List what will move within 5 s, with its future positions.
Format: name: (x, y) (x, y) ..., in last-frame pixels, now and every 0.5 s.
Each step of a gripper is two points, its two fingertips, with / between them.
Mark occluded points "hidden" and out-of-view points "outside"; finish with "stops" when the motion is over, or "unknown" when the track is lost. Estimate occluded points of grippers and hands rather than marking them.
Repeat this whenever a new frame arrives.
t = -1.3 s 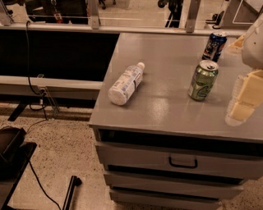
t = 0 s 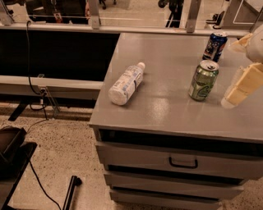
robot gripper: (225, 105)/(229, 48) (219, 100)/(229, 49) (216, 98)/(230, 51) (214, 96)/(231, 53) (211, 94)/(230, 55) (207, 93)/(228, 55) (203, 92)/(226, 55) (202, 93)/(224, 57) (202, 92)/(225, 59) stops

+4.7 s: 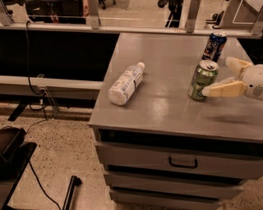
green soda can: (203, 80) (203, 80) (203, 80) (203, 80) (203, 80) (201, 80) (198, 78) (191, 75) (184, 72) (177, 79) (178, 80)
robot gripper: (204, 92)/(227, 60) (201, 92)/(224, 60) (196, 93)/(218, 62) (194, 88)/(212, 64) (192, 81)/(207, 68) (191, 80)/(205, 67) (189, 79)/(203, 66) (181, 78)/(193, 62) (173, 77)/(184, 59) (169, 86)/(172, 65) (171, 90)/(170, 68)

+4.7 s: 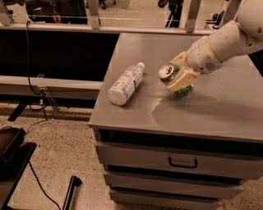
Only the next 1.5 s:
green soda can: (176, 80) (179, 81) (171, 84) (162, 88)
robot gripper: (168, 88)/(170, 66) (172, 91)/(171, 68) (178, 99)/(170, 61) (182, 106)/(169, 53)

